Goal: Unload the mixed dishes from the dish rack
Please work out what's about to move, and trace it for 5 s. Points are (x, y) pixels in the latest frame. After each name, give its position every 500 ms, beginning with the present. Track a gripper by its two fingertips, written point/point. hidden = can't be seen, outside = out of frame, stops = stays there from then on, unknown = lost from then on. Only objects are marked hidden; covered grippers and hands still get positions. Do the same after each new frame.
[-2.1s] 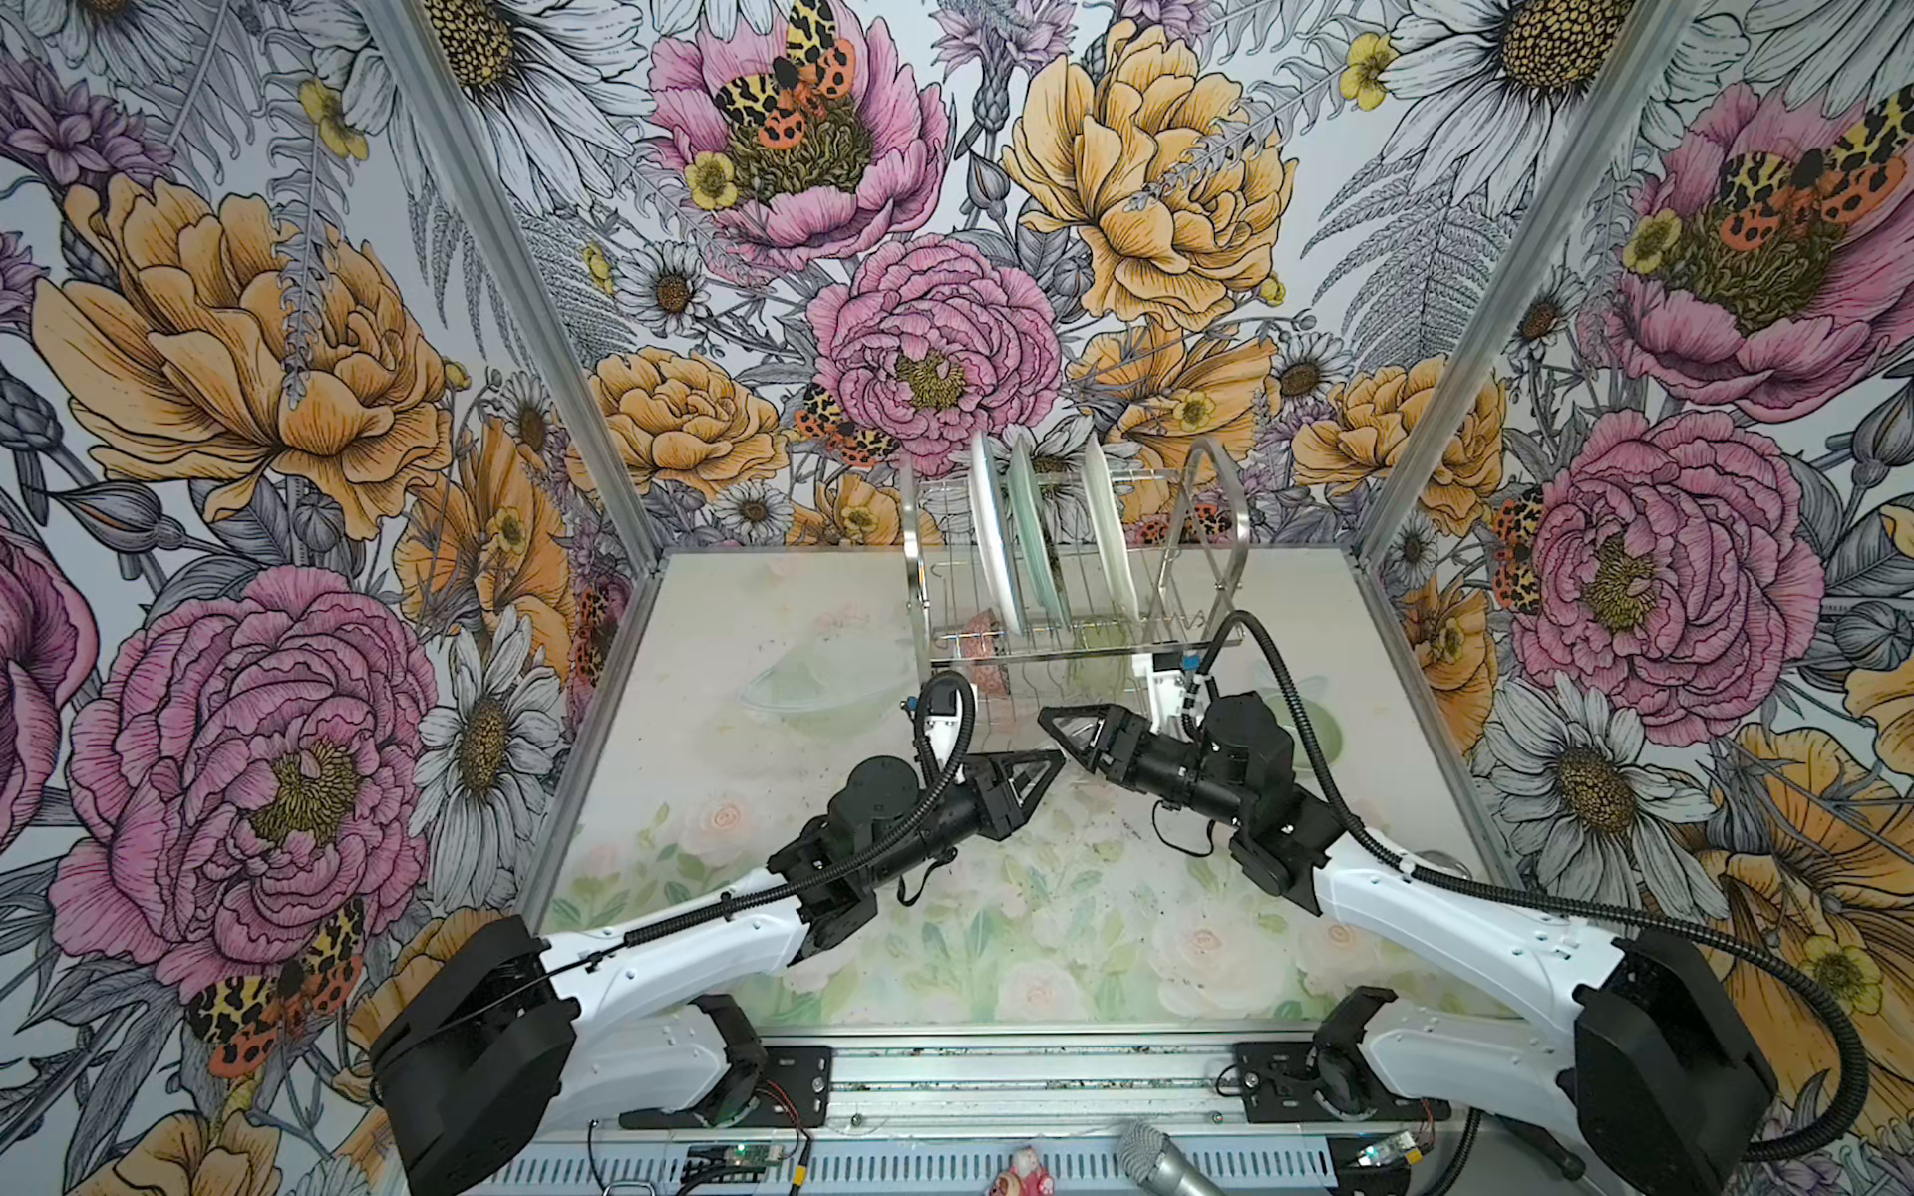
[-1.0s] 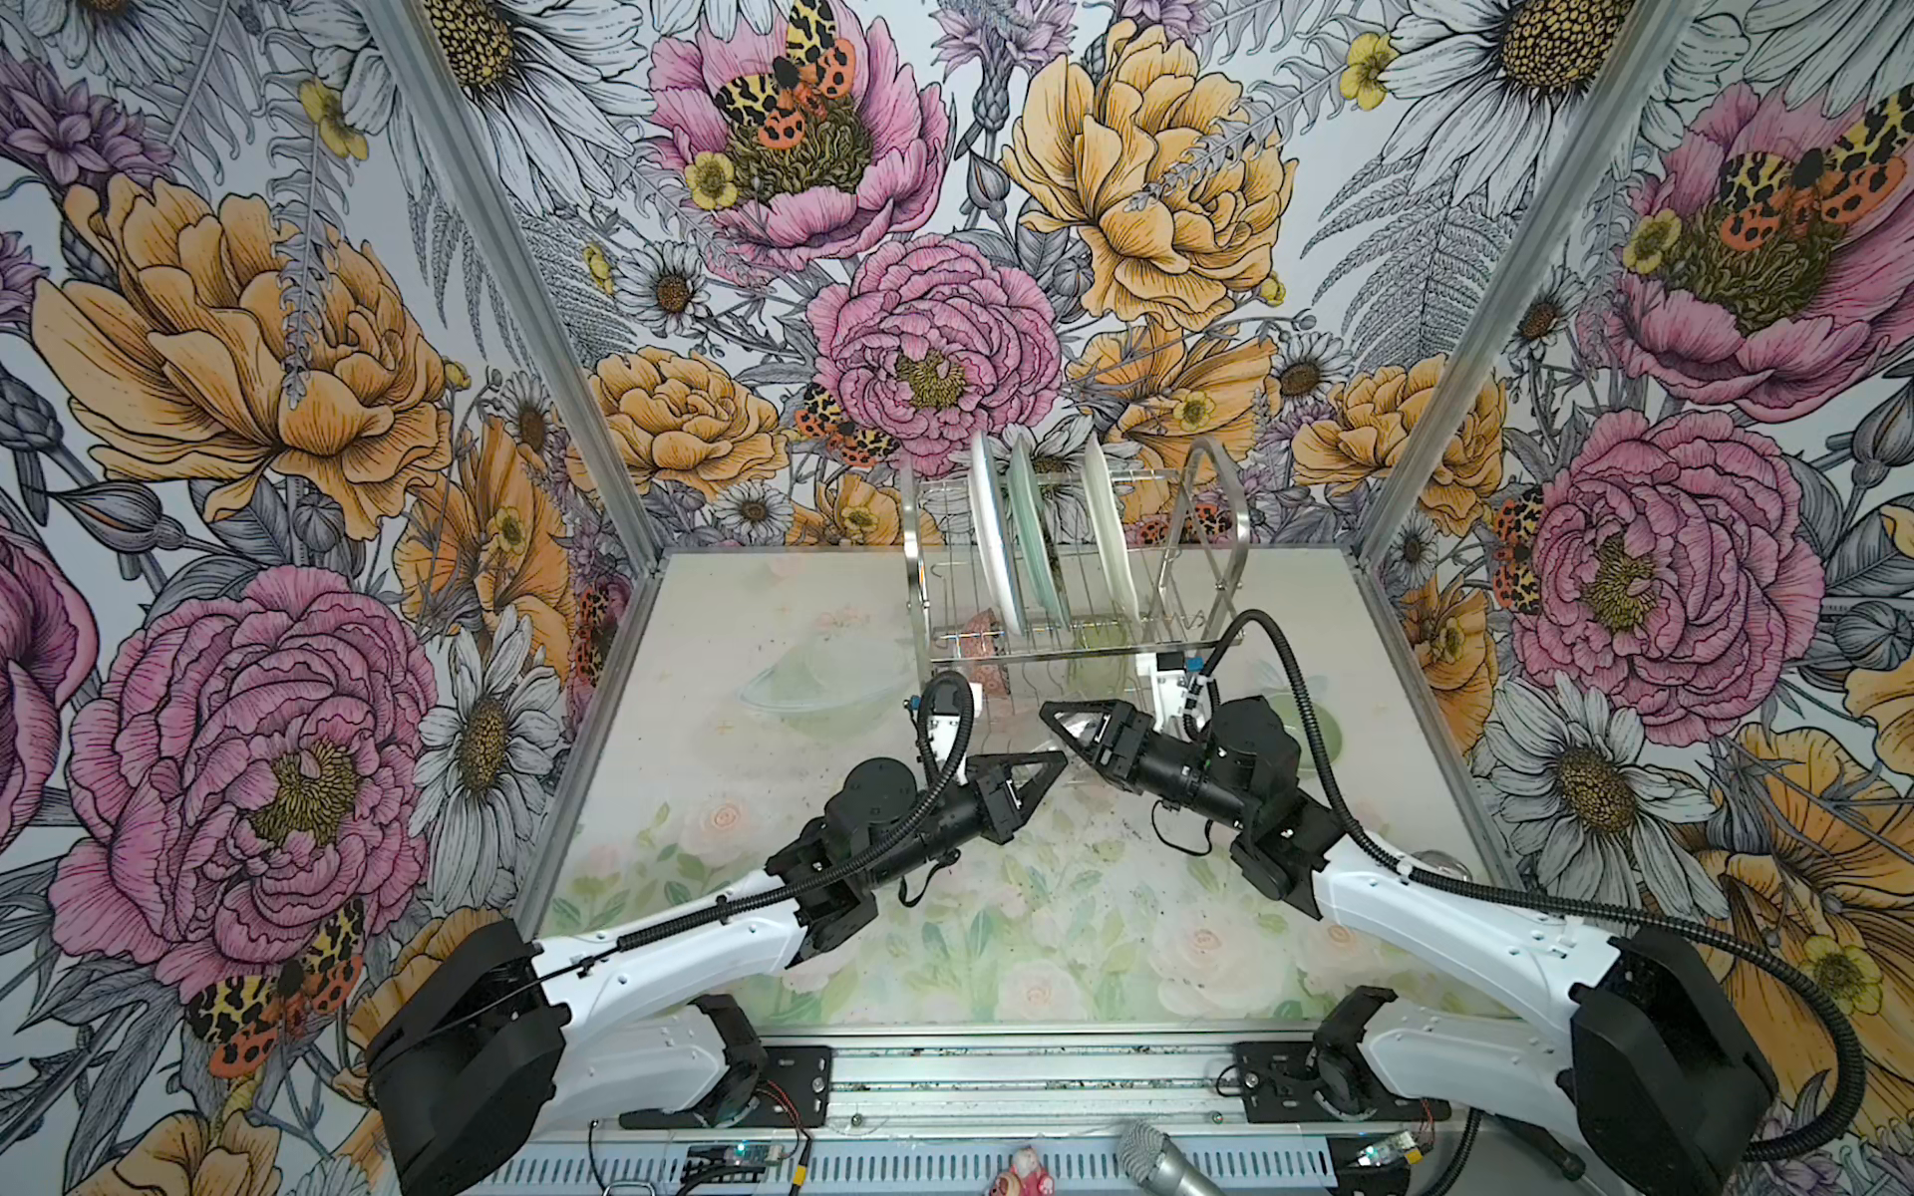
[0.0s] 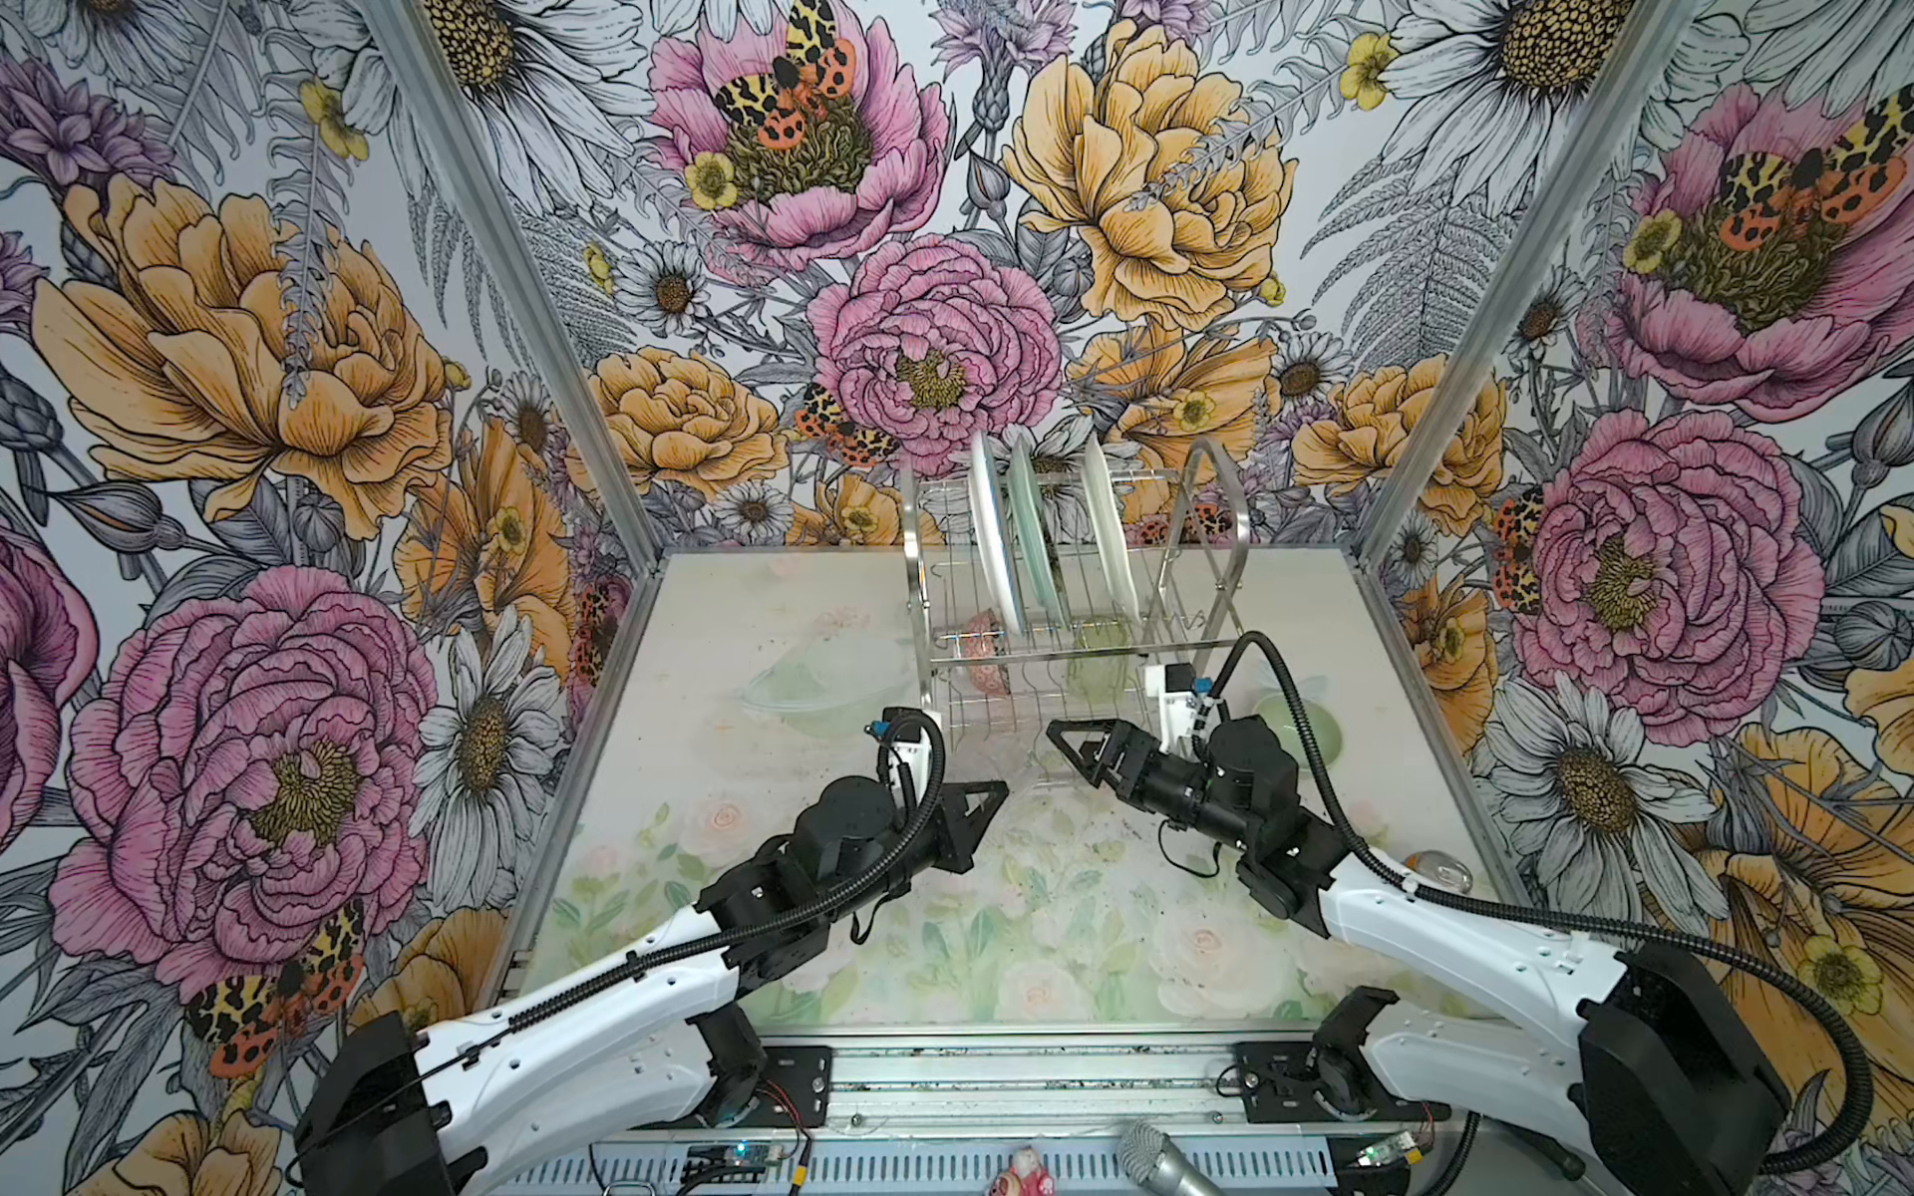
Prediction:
clear glass: (960, 753) (888, 768) (795, 753) (790, 713) (785, 672) (778, 642) (767, 651) (755, 660) (751, 664) (751, 664) hidden
robot's left gripper: (1002, 788)/(1005, 789) (918, 800)/(921, 800) (818, 766)/(821, 764) (812, 712)/(816, 710) (806, 649)/(809, 647) (790, 628)/(794, 627) (772, 655)/(776, 654) (768, 639)/(779, 636) (758, 633)/(792, 623) (755, 628)/(829, 610) (761, 674)/(835, 653)
robot's right gripper: (1050, 728)/(1081, 748) (1053, 733)/(1088, 751) (1068, 727)/(1104, 750) (1076, 723)/(1110, 747) (1073, 730)/(1109, 750) (1073, 759)/(1119, 771) (1082, 765)/(1133, 774) (1082, 763)/(1133, 775) (1105, 764)/(1155, 775) (1096, 775)/(1148, 785) (1069, 779)/(1120, 783)

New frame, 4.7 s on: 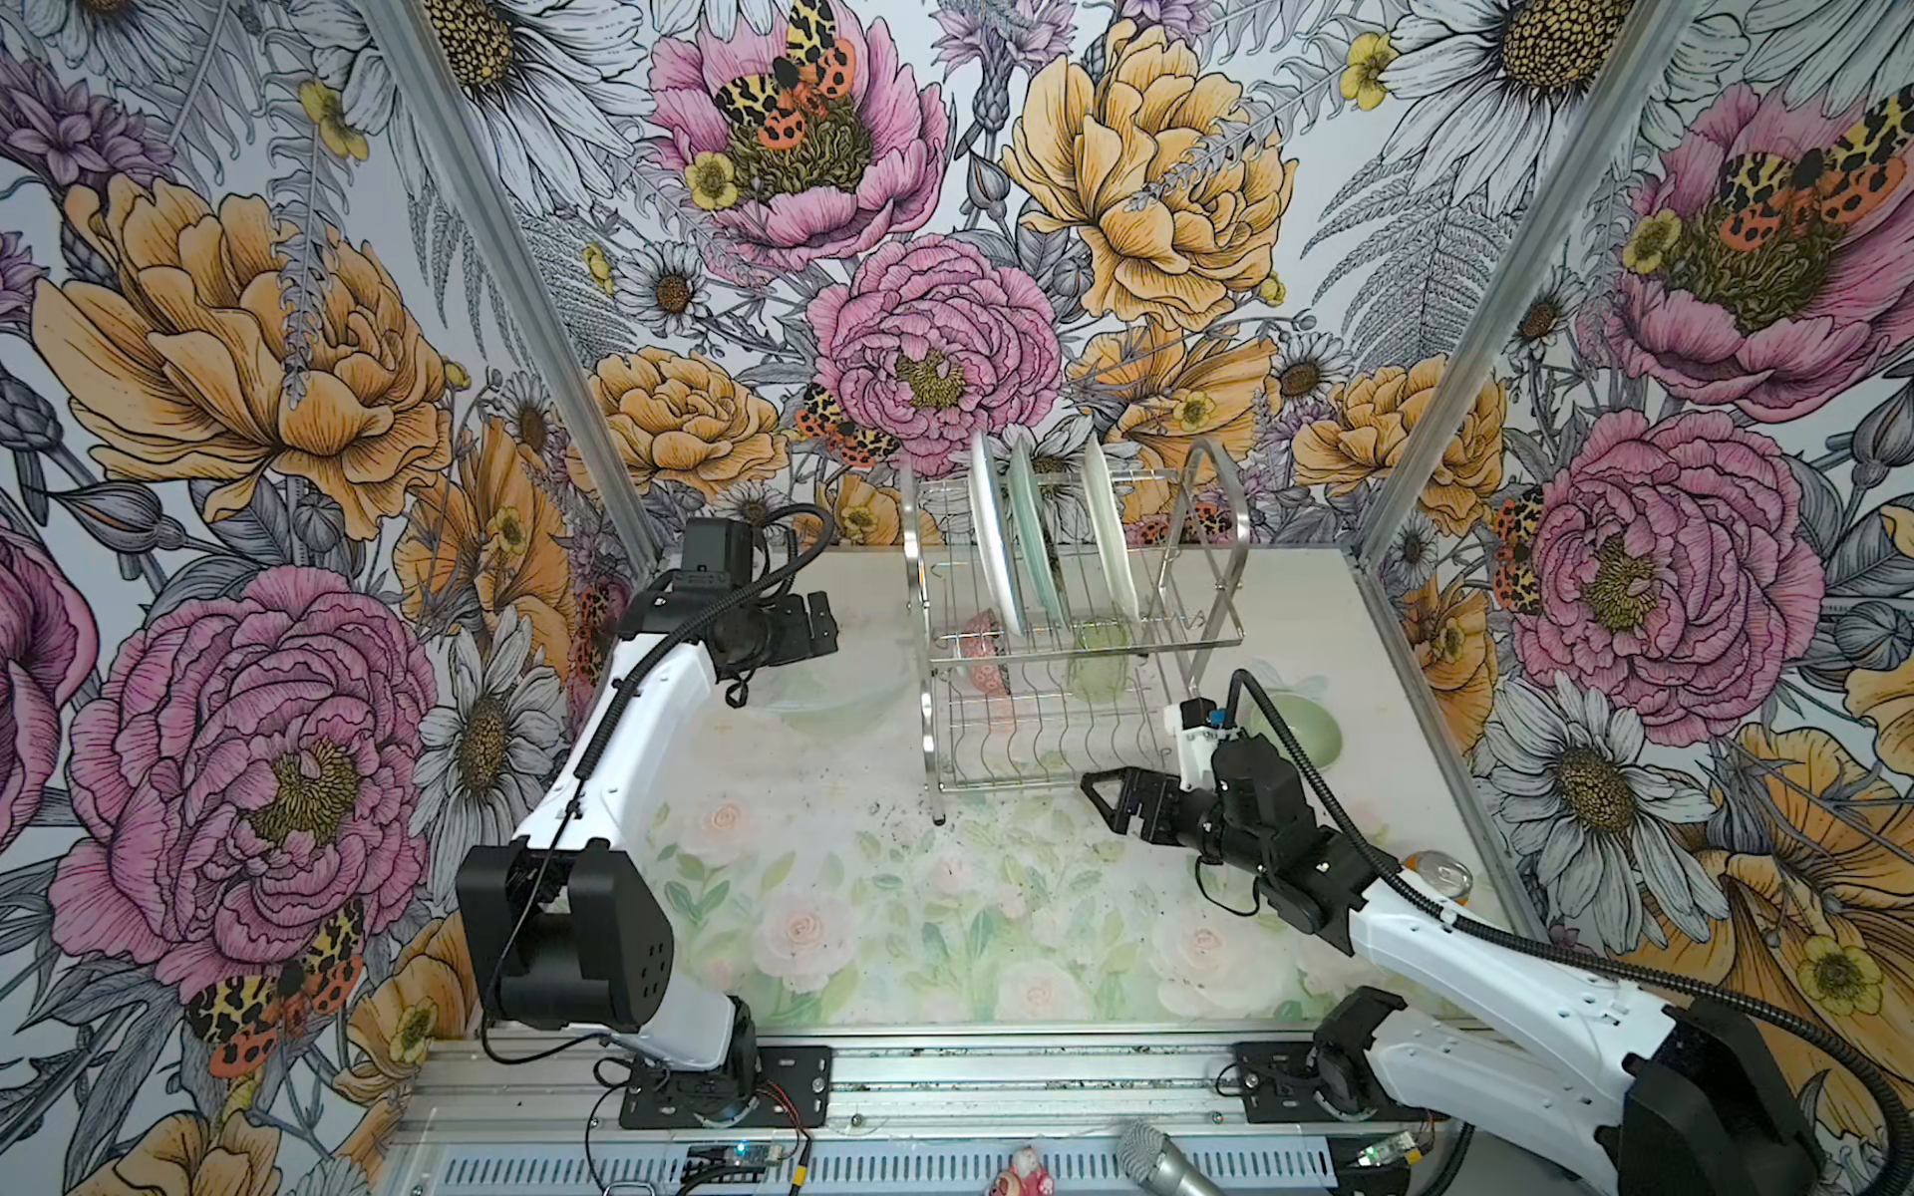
robot's left gripper: (761, 648)/(835, 629) (755, 684)/(831, 662) (762, 704)/(835, 682) (778, 705)/(846, 683) (786, 702)/(852, 682) (791, 708)/(856, 688) stops
robot's right gripper: (1083, 783)/(1136, 791) (1062, 776)/(1112, 778) (1055, 767)/(1107, 764) (1027, 751)/(1072, 747) (1007, 729)/(1044, 726) (996, 696)/(1026, 695) (993, 680)/(1019, 680) (988, 678)/(1009, 677) (982, 678)/(998, 677) stops

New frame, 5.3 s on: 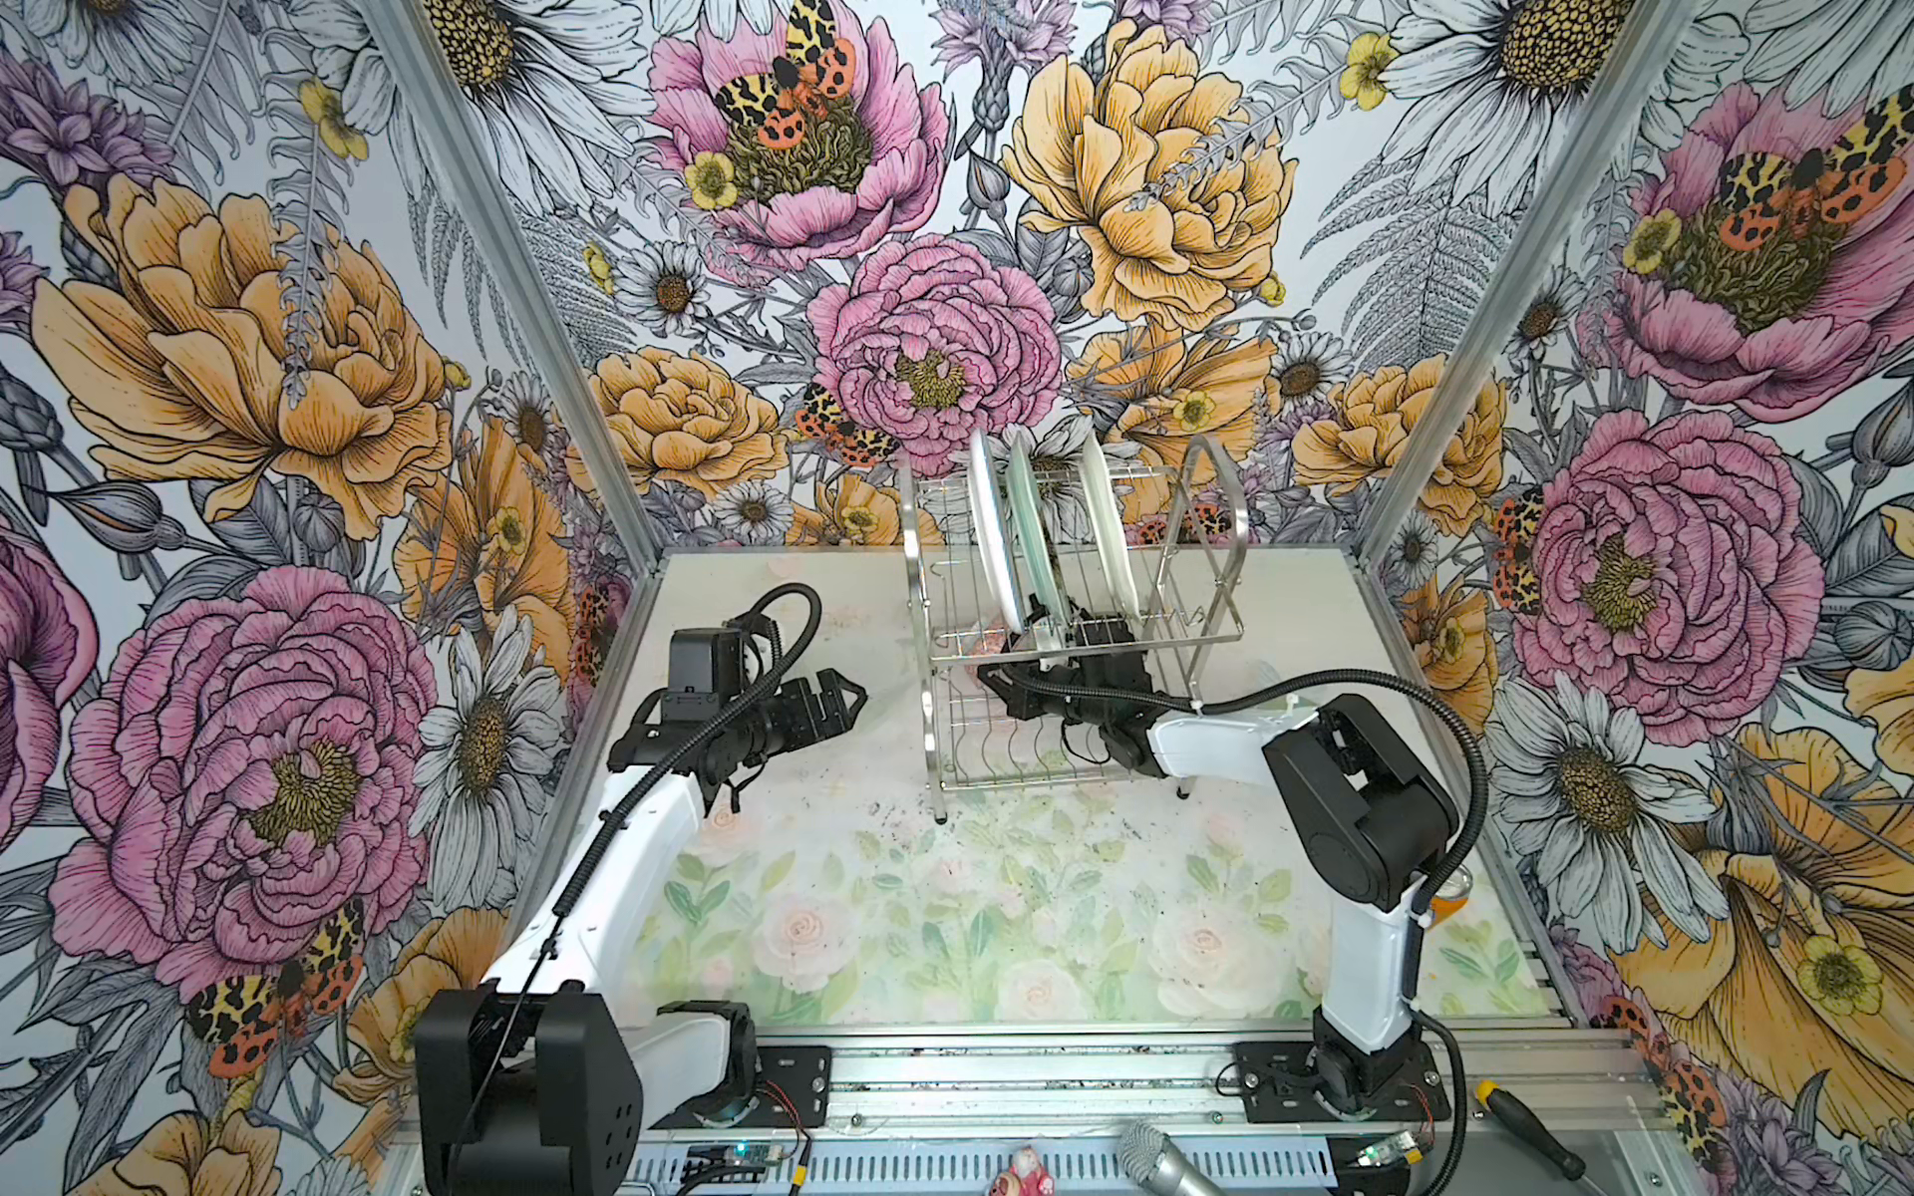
pink patterned bowl: (990, 655) (996, 665) (1001, 680) (1015, 695) (1035, 707) (1054, 720) (1086, 729) (1147, 723) (1166, 721) (1168, 724) (1188, 727)
robot's right gripper: (983, 668)/(986, 668) (982, 677)/(985, 676) (991, 691)/(993, 691) (1002, 714)/(1004, 714) (1021, 737)/(1023, 736) (1039, 750)/(1042, 749) (1065, 759)/(1068, 757) (1127, 748)/(1131, 748) (1147, 744)/(1151, 743) (1145, 751)/(1148, 750) (1161, 754)/(1164, 753)

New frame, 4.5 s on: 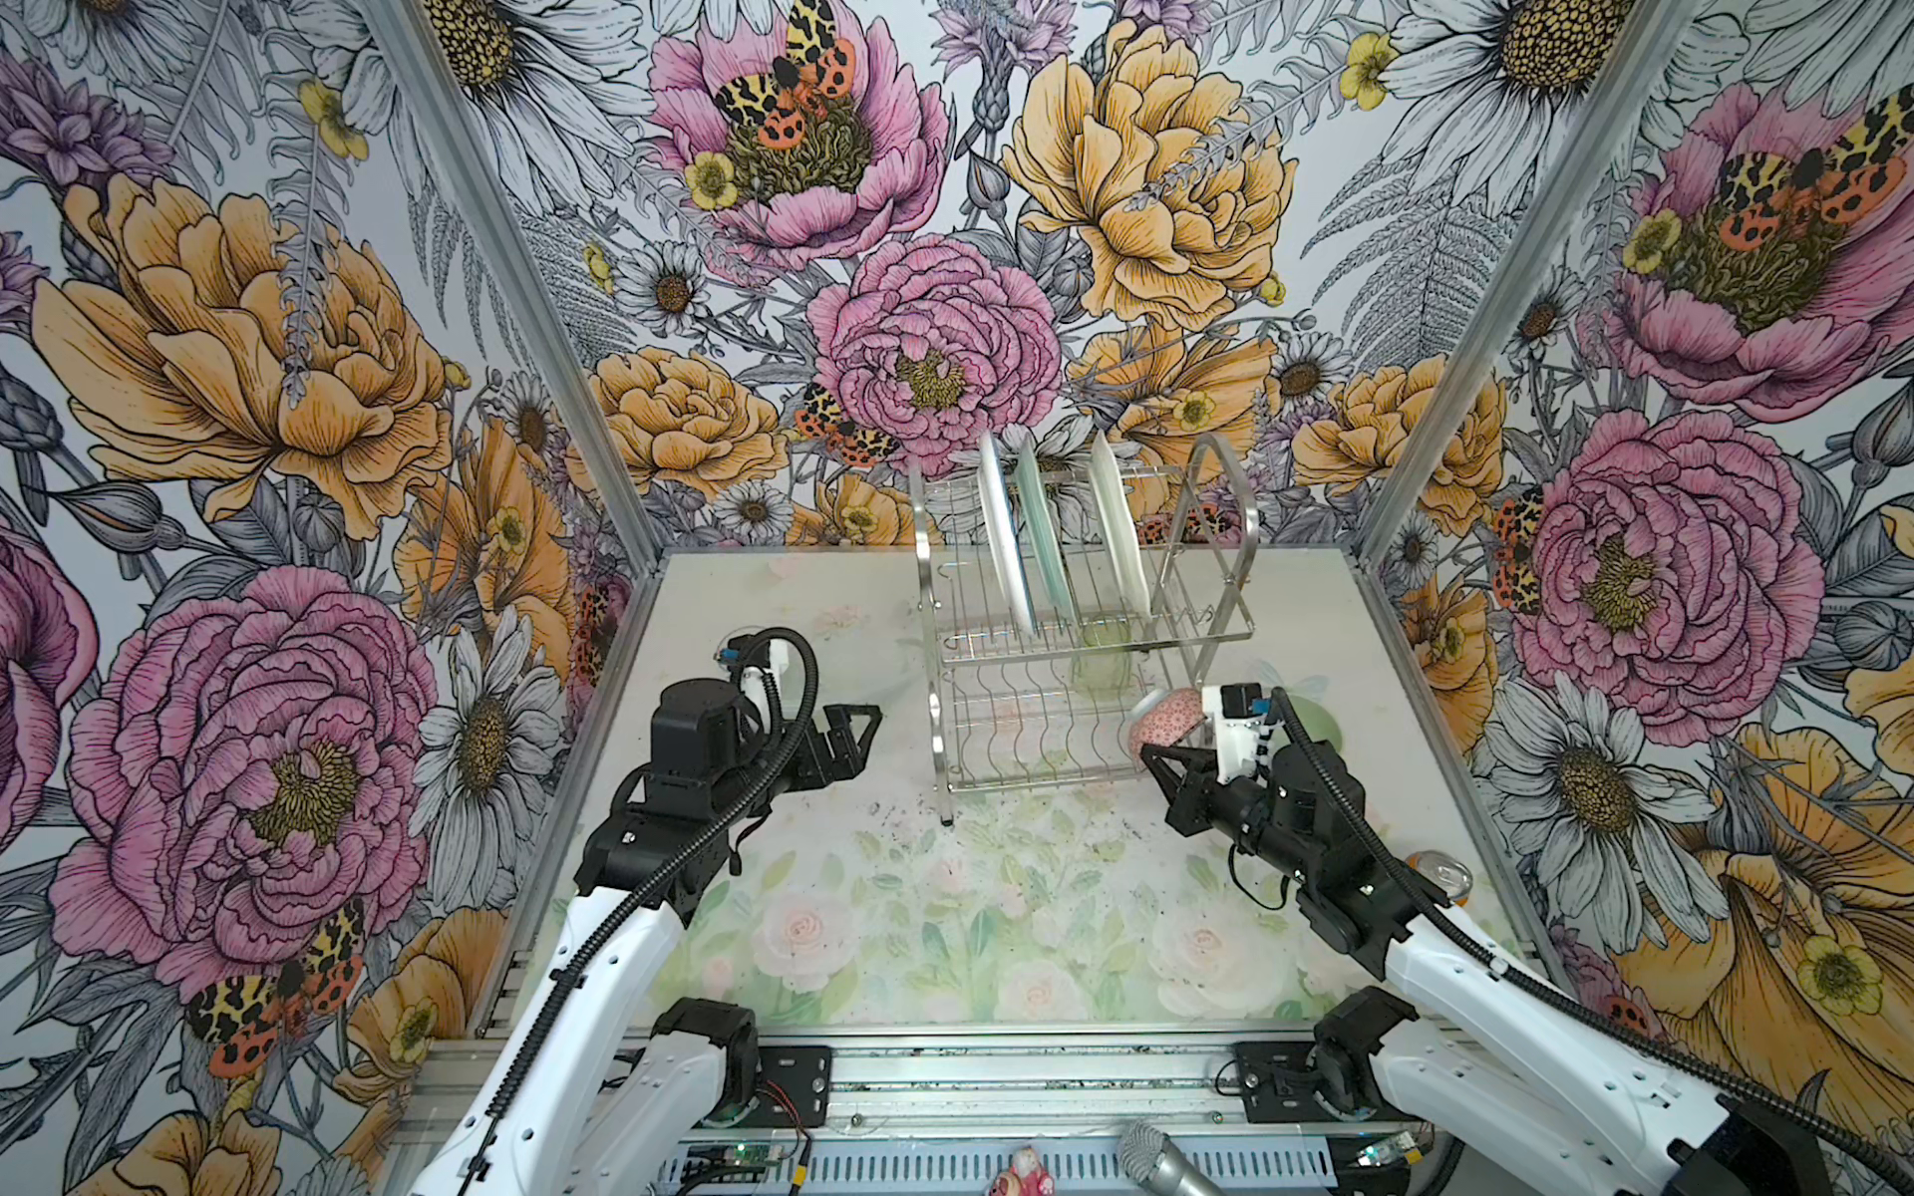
pink patterned bowl: (1166, 724) (1186, 727) (1209, 727) (1241, 715) (1278, 710) (1296, 722) stops
robot's right gripper: (1146, 750)/(1149, 749) (1160, 754)/(1163, 753) (1184, 755)/(1188, 755) (1214, 736)/(1218, 736) (1249, 717)/(1253, 718) (1273, 704)/(1277, 706) (1269, 711)/(1272, 712) (1266, 716)/(1269, 717) (1252, 713)/(1285, 721) (1259, 688)/(1295, 701) (1218, 718)/(1288, 744)

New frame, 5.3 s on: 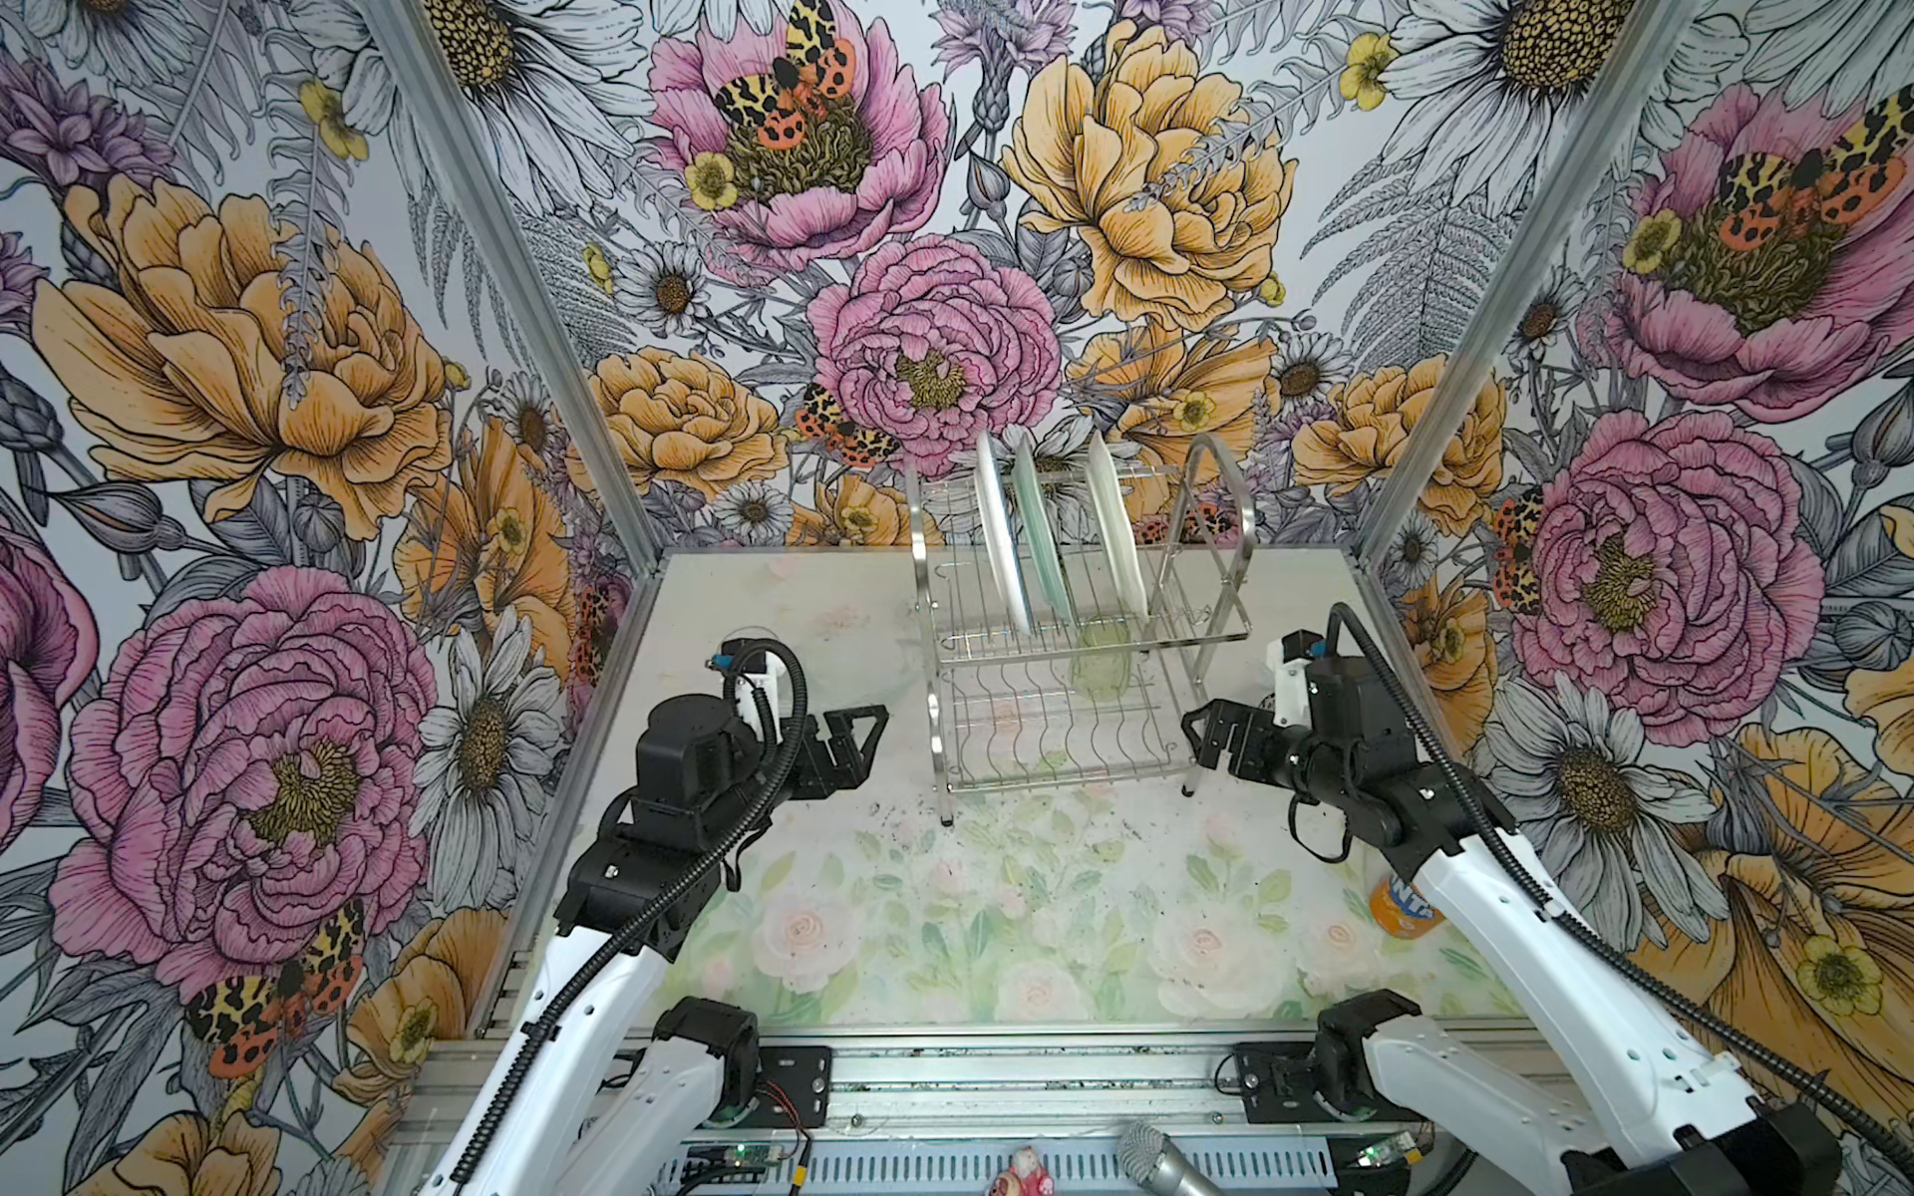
robot's right gripper: (1186, 720)/(1258, 737) (1116, 760)/(1188, 760) (1070, 760)/(1140, 747) (1063, 702)/(1133, 694) (1055, 678)/(1123, 666) (1070, 660)/(1139, 651) (1067, 651)/(1133, 642) (1068, 641)/(1123, 633) (1063, 642)/(1111, 633) (1067, 663)/(1115, 652) (1062, 697)/(1108, 682)

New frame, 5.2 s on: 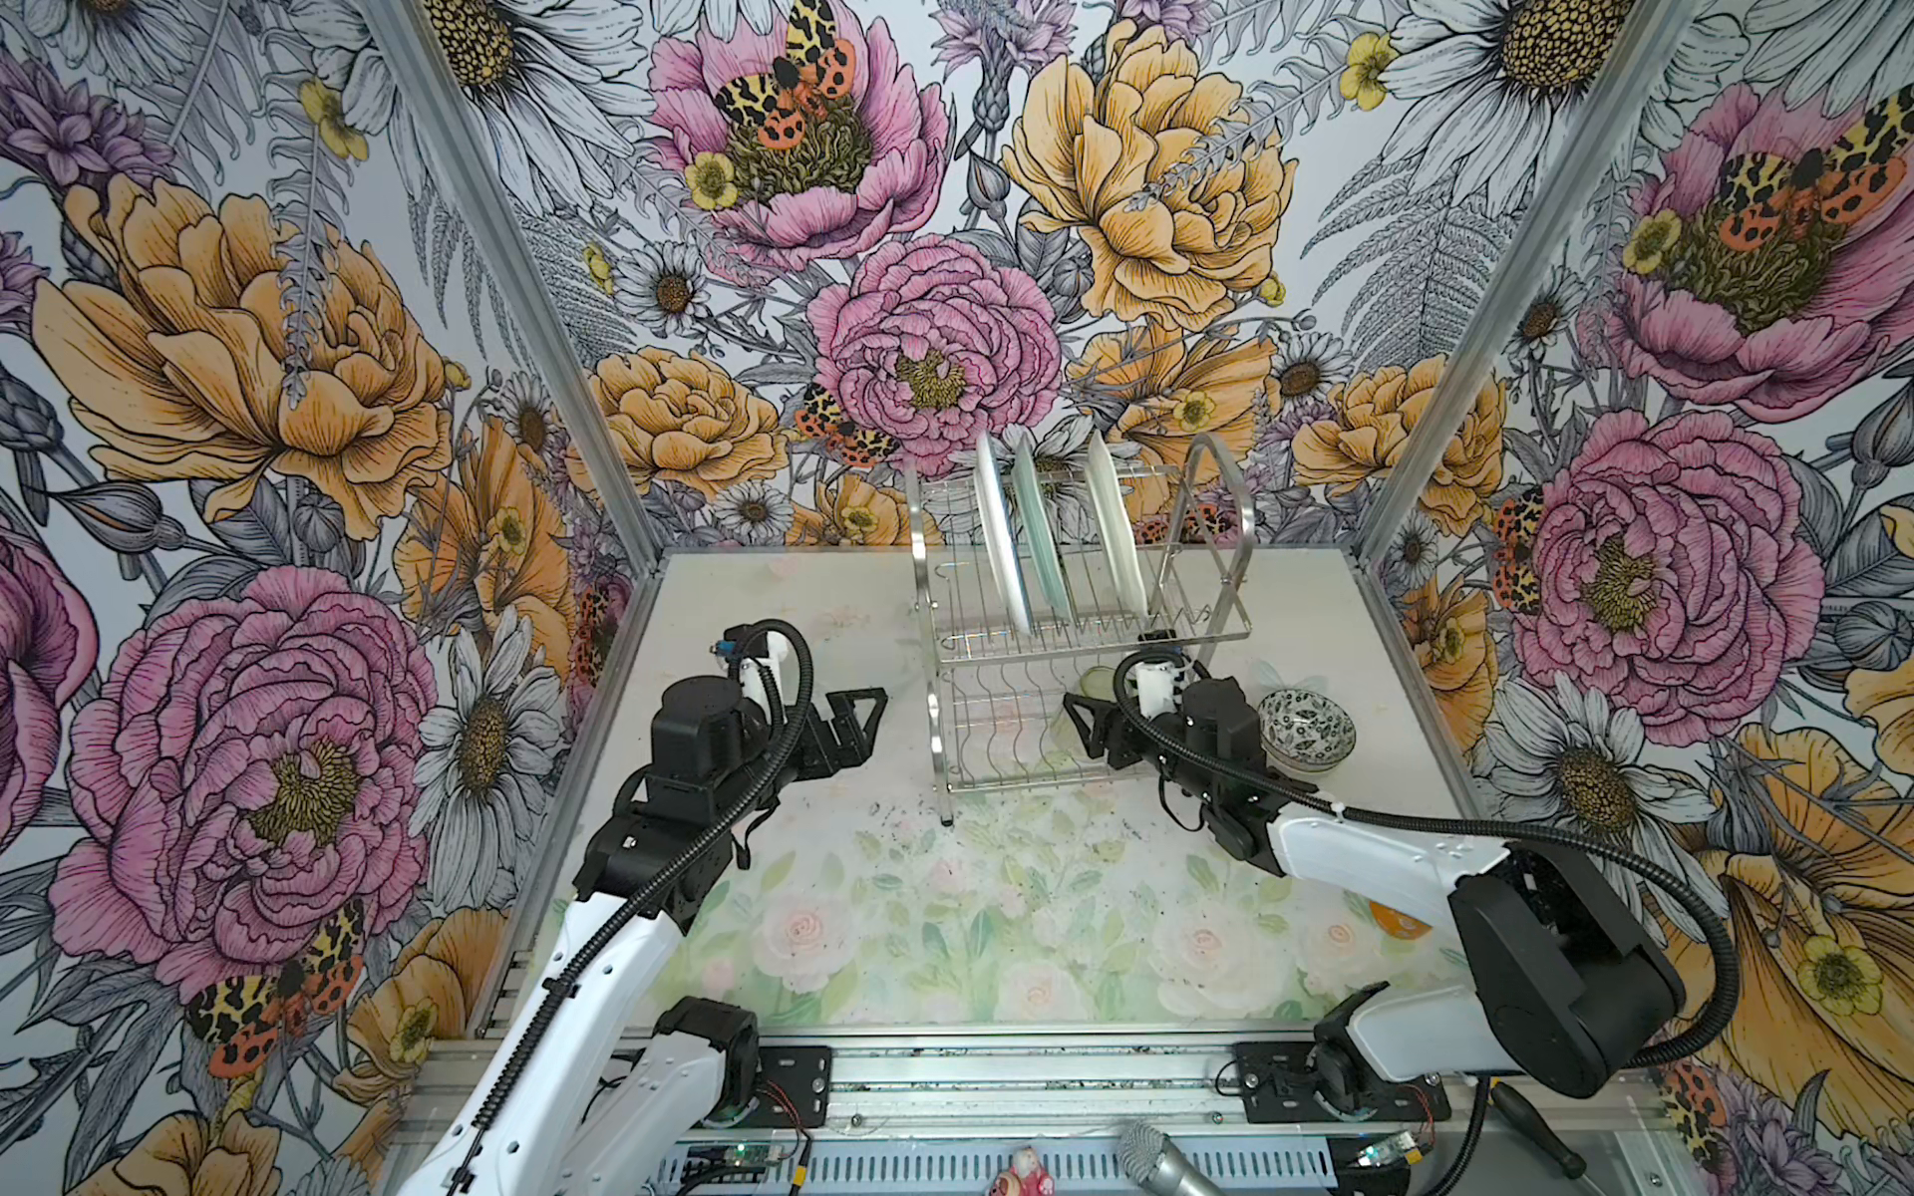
green translucent cup: (1115, 691) (1113, 709) (1083, 721) (1074, 733) (1074, 736) (1074, 736) (1069, 738) (1068, 741) (1067, 742) (1063, 751) (1040, 769)
robot's left gripper: (818, 709)/(884, 696) (853, 737)/(916, 731) (905, 782)/(960, 777) (952, 775)/(998, 774) (980, 770)/(1020, 772) (1034, 772)/(1068, 778) (1069, 772)/(1097, 776) (1079, 768)/(1100, 771) (1088, 769)/(1099, 770) (1100, 778)/(1103, 779) (1061, 796)/(1064, 797)
robot's right gripper: (1069, 697)/(1115, 684) (1083, 704)/(1122, 700) (1079, 698)/(1107, 704) (1081, 707)/(1100, 723) (1085, 700)/(1098, 721) (1085, 700)/(1096, 723) (1080, 704)/(1091, 729) (1077, 707)/(1087, 731) (1077, 708)/(1086, 731) (1087, 717)/(1094, 743) (1097, 730)/(1112, 756)

